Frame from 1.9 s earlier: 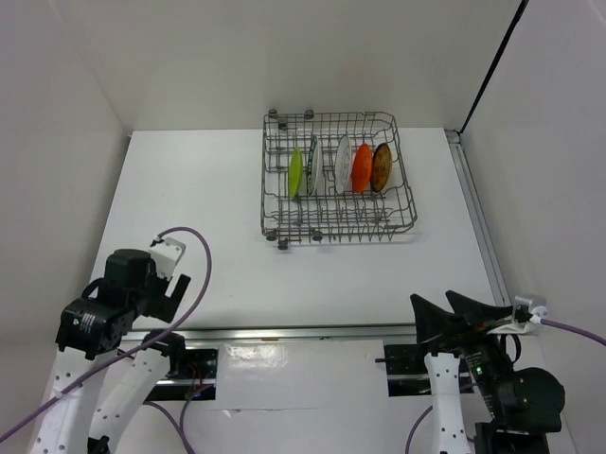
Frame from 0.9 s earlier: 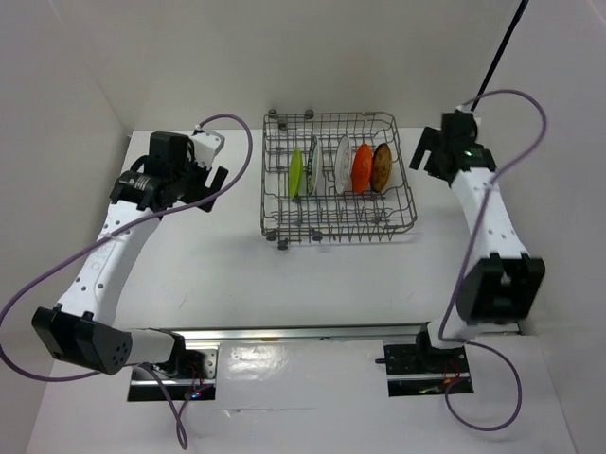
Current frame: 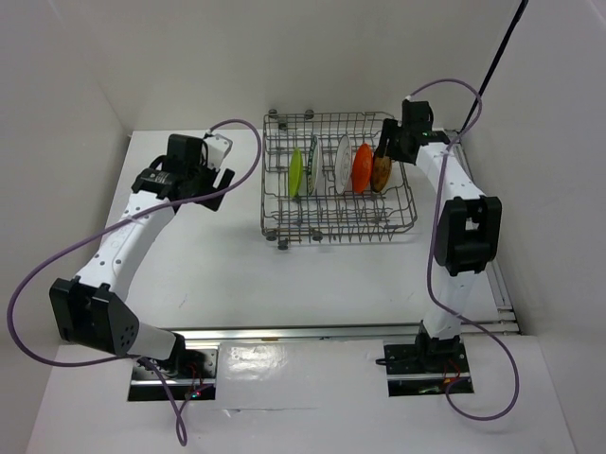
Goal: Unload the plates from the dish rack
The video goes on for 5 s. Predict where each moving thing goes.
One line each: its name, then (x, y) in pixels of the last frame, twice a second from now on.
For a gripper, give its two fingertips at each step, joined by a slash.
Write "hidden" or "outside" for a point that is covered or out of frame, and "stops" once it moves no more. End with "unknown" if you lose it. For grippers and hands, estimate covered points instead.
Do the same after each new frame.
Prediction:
yellow-brown patterned plate: (381, 167) (380, 167) (389, 139) (327, 145) (275, 178) (269, 187) (222, 180) (217, 202) (220, 210) stops
orange plate: (362, 168) (362, 168) (362, 168) (362, 168) (362, 168) (362, 168) (362, 168) (362, 168) (361, 168) (363, 155) (332, 103)
robot's left gripper: (189, 184)/(217, 198) (189, 184)/(217, 197) (191, 183)/(220, 195) (217, 173)/(244, 185) (243, 187)/(259, 191) (247, 198)/(250, 198) (200, 190)/(201, 190) (205, 220)/(206, 219) (201, 225)/(209, 218) (190, 226)/(202, 217) (182, 187)/(202, 181)
robot's right gripper: (381, 155)/(402, 159) (385, 166)/(391, 167) (394, 141)/(397, 141) (344, 132)/(347, 132) (280, 177)/(282, 177) (274, 186)/(276, 185) (275, 161)/(294, 161) (365, 137)/(387, 146) (361, 174)/(378, 179) (370, 169)/(372, 169) (352, 112)/(355, 112)

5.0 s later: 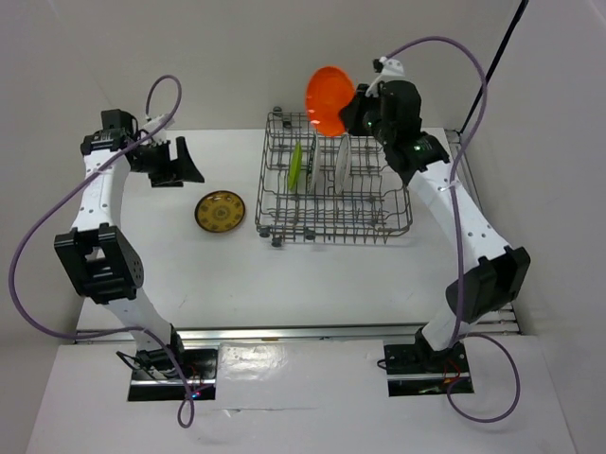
orange plate: (330, 101) (258, 170) (238, 191) (202, 193) (212, 202) (216, 208) (226, 211) stops
white plate with thin dark rings: (343, 165) (343, 165) (343, 165) (343, 165) (343, 165) (343, 165) (343, 165) (343, 165) (343, 164) (344, 162) (353, 144)
robot's left gripper: (185, 184)/(205, 180) (218, 179)/(236, 183) (230, 188)/(232, 188) (188, 193)/(190, 192) (201, 204)/(203, 203) (196, 212)/(211, 208) (194, 212)/(215, 216) (189, 198)/(212, 201) (188, 193)/(212, 197) stops
robot's right gripper: (341, 114)/(344, 114) (254, 191)/(256, 191) (253, 194)/(255, 193) (262, 166)/(282, 161) (276, 162)/(298, 156) (278, 166)/(301, 160) (309, 149)/(337, 150) (340, 157)/(365, 163) (345, 171)/(352, 172) (350, 168)/(353, 168) (362, 150)/(365, 150)

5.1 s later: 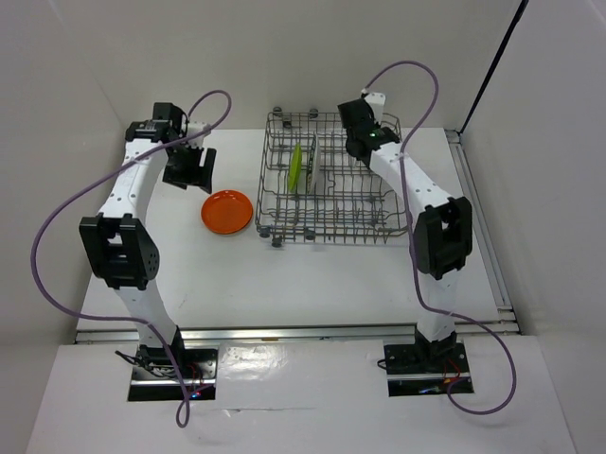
white plate with thin dark rings: (354, 142) hidden (272, 129) (238, 171) (230, 181) (210, 191) (157, 229) (160, 234) (162, 241) stops
white plate with teal lettered rim: (314, 164) (314, 164) (314, 164) (314, 164) (314, 164) (314, 164) (314, 164) (314, 164) (313, 164) (310, 155) (253, 109)
robot's left gripper: (187, 187)/(211, 191) (164, 166)/(193, 173) (175, 156)/(198, 157) (191, 172)/(208, 170) (205, 178)/(205, 178) (181, 186)/(181, 186) (132, 235)/(132, 235) (133, 242)/(134, 242) (130, 259)/(140, 250) (123, 246)/(134, 237) (139, 201)/(157, 194)
robot's right gripper: (364, 147)/(367, 147) (371, 106)/(375, 107) (272, 144)/(275, 143) (248, 183)/(249, 183) (242, 193)/(244, 193) (233, 182)/(247, 179) (288, 137)/(314, 140) (313, 140)/(338, 145) (314, 159)/(322, 160) (322, 153)/(324, 153) (272, 102)/(275, 101)

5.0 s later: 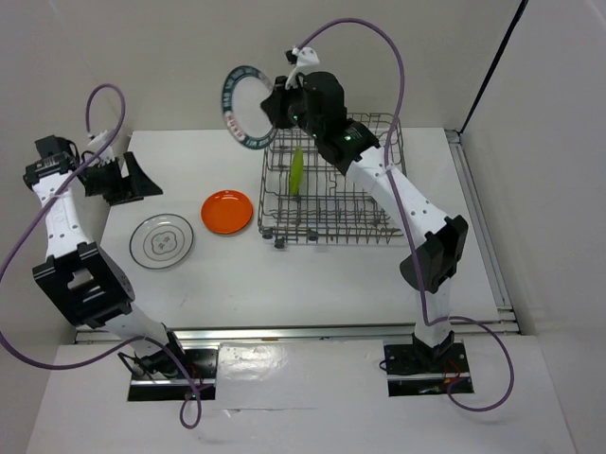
white plate with thin dark rings: (162, 241) (162, 241) (162, 241) (162, 241) (164, 240) (171, 238) stops
white plate with teal lettered rim: (251, 107) (220, 198) (203, 204) (173, 210) (154, 226) (160, 237) (166, 238) (172, 236) stops
lime green plate: (296, 170) (296, 170) hidden (296, 170) (296, 170) (296, 170) (296, 170) (296, 170) (296, 170) (297, 175) (308, 129)
robot's left gripper: (143, 197)/(161, 191) (167, 194)/(182, 190) (188, 205)/(188, 205) (164, 210)/(164, 210) (134, 236)/(134, 236) (135, 244)/(141, 239) (139, 250)/(151, 242) (130, 249)/(149, 240) (121, 228)/(143, 221) (126, 225)/(147, 219) (127, 205)/(148, 199)
robot's right gripper: (263, 106)/(266, 105) (229, 190)/(230, 190) (219, 199)/(220, 199) (214, 197)/(227, 196) (231, 166)/(250, 161) (236, 167)/(256, 162) (236, 167)/(257, 162) (264, 150)/(292, 149) (298, 165)/(320, 166) (305, 173)/(308, 173) (318, 128)/(321, 128)

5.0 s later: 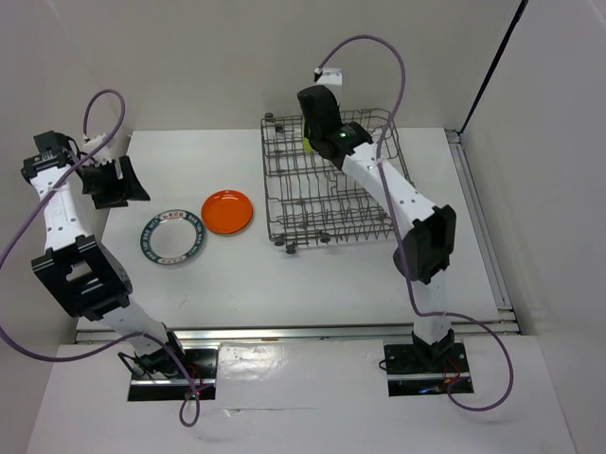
lime green plate: (309, 128) (259, 168) (221, 199) (218, 198) (202, 189) (222, 199) (224, 207) stops
robot's left gripper: (129, 203)/(150, 197) (157, 182)/(173, 177) (190, 198)/(208, 197) (206, 195)/(206, 195) (185, 189)/(185, 189) (210, 196)/(210, 196) (201, 205)/(216, 204) (197, 198)/(217, 202) (113, 183)/(150, 182) (75, 250)/(116, 248) (84, 265)/(126, 265)
robot's right gripper: (317, 124)/(321, 124) (250, 162)/(252, 162) (223, 199)/(224, 199) (227, 198)/(229, 198) (239, 176)/(256, 173) (265, 142)/(288, 137) (272, 146)/(297, 141) (282, 150)/(307, 145) (342, 193)/(376, 199) (392, 234)/(420, 257) (391, 244)/(419, 266)

